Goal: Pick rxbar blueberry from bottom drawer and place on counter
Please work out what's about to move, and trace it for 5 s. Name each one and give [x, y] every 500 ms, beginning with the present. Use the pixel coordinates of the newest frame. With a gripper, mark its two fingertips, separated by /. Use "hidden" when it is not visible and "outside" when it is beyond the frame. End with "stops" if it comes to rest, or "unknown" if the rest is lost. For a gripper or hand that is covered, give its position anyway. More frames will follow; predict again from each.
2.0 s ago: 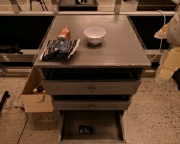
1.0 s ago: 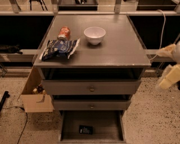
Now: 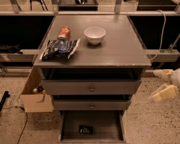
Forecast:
robot gripper: [154, 72]/[150, 100] [155, 87]/[143, 112] [152, 94]/[139, 114] [149, 96]/[136, 114] [147, 99]/[135, 115] [140, 107]/[130, 123] [138, 109]/[128, 125] [136, 107]/[125, 122] [136, 106]/[122, 120] [132, 109]/[119, 123] [128, 112]/[115, 125]

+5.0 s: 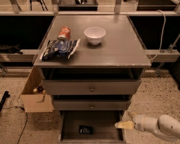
robot gripper: [128, 112]/[115, 125] [125, 112]/[111, 124] [121, 113]/[106, 124] [121, 113]/[106, 124] [120, 110]/[103, 123] [120, 108]/[101, 121] [120, 109]/[101, 122] [121, 109]/[104, 122] [120, 108]/[104, 123] [119, 108]/[104, 124] [119, 111]/[102, 127]

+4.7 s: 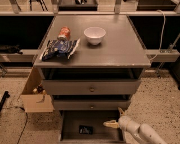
robot gripper: [119, 108]/[104, 124] [118, 113]/[101, 128] [116, 114]/[100, 129] [114, 113]/[98, 129] [112, 111]/[97, 128] [111, 108]/[98, 125] [111, 109]/[99, 126] [111, 112]/[100, 130] [111, 113]/[100, 132] [110, 113]/[98, 131] [107, 113]/[93, 130]

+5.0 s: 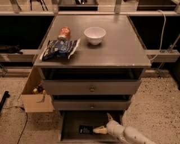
robot gripper: [107, 113]/[93, 130] [109, 113]/[94, 129] [108, 114]/[94, 130] [107, 114]/[94, 131] [105, 115]/[94, 132] [102, 114]/[92, 131] [99, 113]/[90, 130] [97, 112]/[89, 130] [95, 113]/[88, 132] [94, 115]/[88, 135] [92, 116]/[87, 137]

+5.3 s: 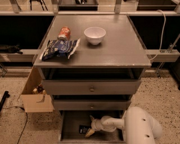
dark blue rxbar: [86, 130] [86, 130] [86, 130] [86, 129] [85, 127] [87, 127] [91, 128] [92, 127] [97, 126] [101, 125] [102, 125]
robot gripper: [91, 116]/[85, 137] [90, 116]/[85, 137] [90, 116]/[85, 136] [89, 118]/[85, 134] [86, 123]/[85, 131] [88, 123]/[86, 131] [92, 124]/[90, 132] [93, 124]/[91, 132] [98, 123]/[95, 131] [103, 122]/[99, 130] [104, 122]/[100, 130]

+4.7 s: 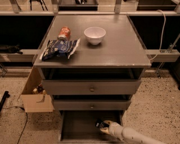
dark blue rxbar: [102, 125] [103, 126] [103, 126] [103, 127] [103, 127] [113, 121] [119, 118] [124, 112] [128, 101] [130, 95] [131, 94]
robot gripper: [104, 122]/[100, 129] [105, 122]/[100, 130] [105, 123]/[101, 131] [106, 123]/[101, 132] [105, 123]/[101, 132] [115, 117]/[109, 126] [122, 114]/[115, 123] [127, 107]/[120, 116] [131, 97]/[124, 106] [133, 91]/[127, 100] [134, 89]/[128, 99]

